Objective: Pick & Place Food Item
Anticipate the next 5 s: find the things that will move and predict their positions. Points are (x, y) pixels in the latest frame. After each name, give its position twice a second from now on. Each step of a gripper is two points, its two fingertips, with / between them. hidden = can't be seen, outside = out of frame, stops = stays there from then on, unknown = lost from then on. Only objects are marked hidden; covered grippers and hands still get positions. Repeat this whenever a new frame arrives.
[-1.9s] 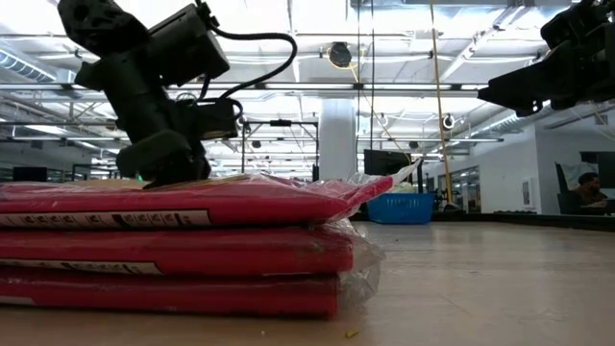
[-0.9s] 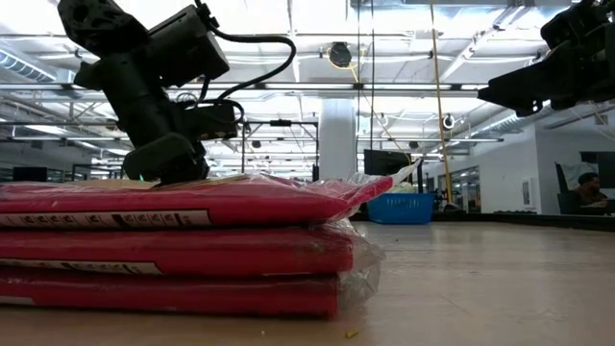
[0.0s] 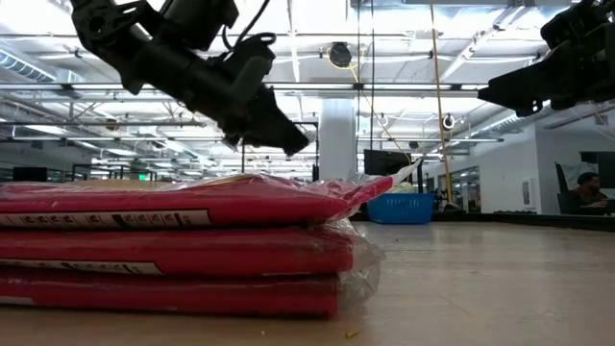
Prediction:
small wrapped snack: (307, 137) (318, 110) (310, 121) hidden hidden hidden hidden hidden hidden hidden hidden
robot's left gripper: (304, 142)/(308, 139) (314, 116)/(318, 112) (304, 126)/(310, 124) (290, 137)/(296, 135) (298, 139)/(305, 137) (309, 180)/(316, 178) (308, 179)/(315, 178) (306, 181)/(317, 179) (312, 154)/(327, 150) (306, 101)/(308, 77) (264, 81)/(250, 47)

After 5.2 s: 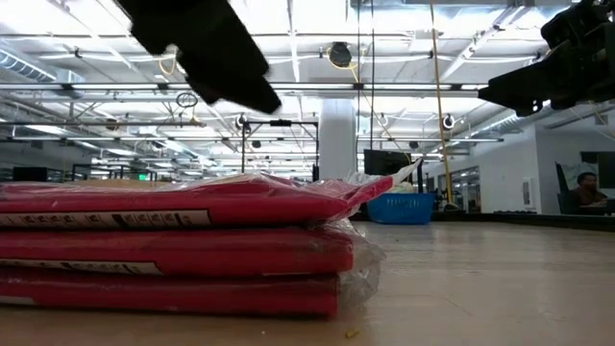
red popcorn packet: (183, 202) (183, 202) (177, 198) (173, 193) (205, 164) (257, 95) (218, 92) (184, 110) (157, 154) (160, 186) hidden
red popcorn packet: (171, 247) (171, 247) (171, 245) (170, 243) (197, 233) (258, 217) stops
robot's left gripper: (283, 102)/(272, 71) (315, 188)/(310, 166) (313, 231)/(307, 214) (326, 213)/(324, 207) (348, 121)/(348, 118) (319, 24)/(319, 23) (261, 47)/(261, 46) (206, 72)/(206, 72) (188, 132)/(189, 132) (194, 170)/(195, 170) (191, 168)/(198, 172)

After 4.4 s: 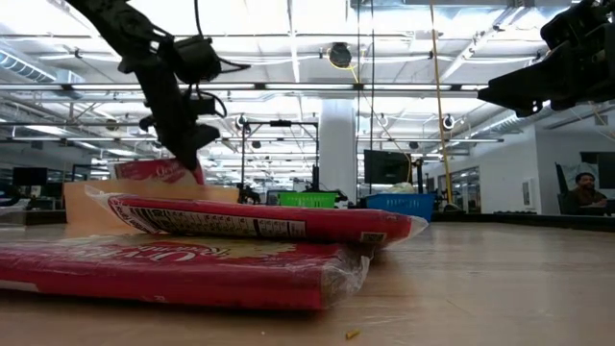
robot's left gripper: (194, 167)/(196, 168) (192, 169)/(197, 171) (207, 145)/(218, 149) (255, 109)/(259, 95) (243, 103)/(242, 78) (210, 171)/(229, 139) (203, 203)/(226, 177) (139, 220)/(168, 208) (171, 212)/(199, 193) (169, 239)/(198, 219) (183, 238)/(210, 218)

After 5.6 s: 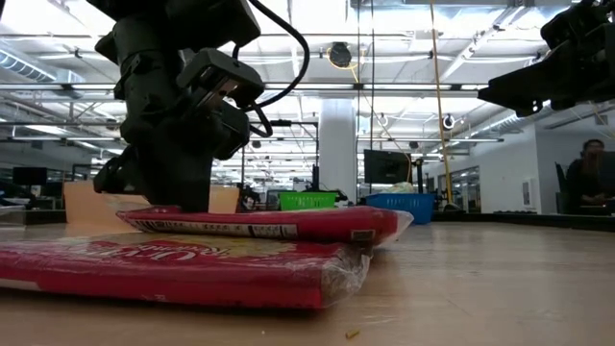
red popcorn packet: (262, 224) (304, 190) (344, 130) (364, 64) (369, 38) (360, 31) (327, 42) (285, 69) (272, 87) (250, 97) (229, 107)
robot's left gripper: (193, 232)/(203, 224) (249, 176)/(250, 175) (303, 78)/(303, 77) (325, 21)/(325, 20) outside outside outside (267, 29)/(267, 29) (256, 45)/(256, 45) (269, 39)/(269, 39) (214, 65)/(214, 65)

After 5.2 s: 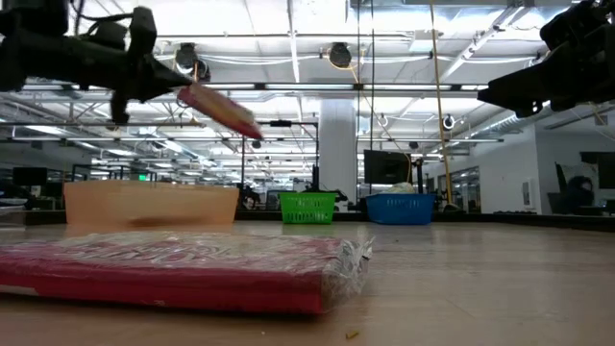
red popcorn packet: (220, 111) (177, 153) (168, 178) (164, 180) (163, 182) (163, 184) (162, 186) (164, 186) (158, 203) (154, 213) (154, 213)
robot's left gripper: (190, 80)/(190, 80) (156, 118)/(156, 118) (149, 142)/(150, 142) (146, 146)/(147, 145) (146, 151)/(148, 148) (144, 152)/(146, 150) (138, 157)/(151, 143) (148, 136)/(163, 120) (168, 120)/(179, 100) (190, 76)/(189, 50) (200, 7)/outside

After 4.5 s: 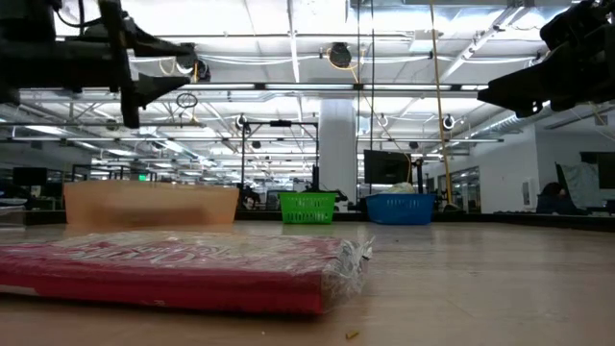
red popcorn packet: (169, 272) (169, 272) (169, 272) (170, 272) (188, 266) (252, 244) (278, 235) (279, 236) (280, 237) (283, 237) (287, 236)
robot's left gripper: (190, 76)/(189, 50) (200, 7)/outside outside (159, 144)/(91, 107) (164, 246)/(117, 258) (240, 213)/(242, 214) (211, 178)/(210, 166) (189, 236)/(181, 241) (193, 236)/(188, 239) stops

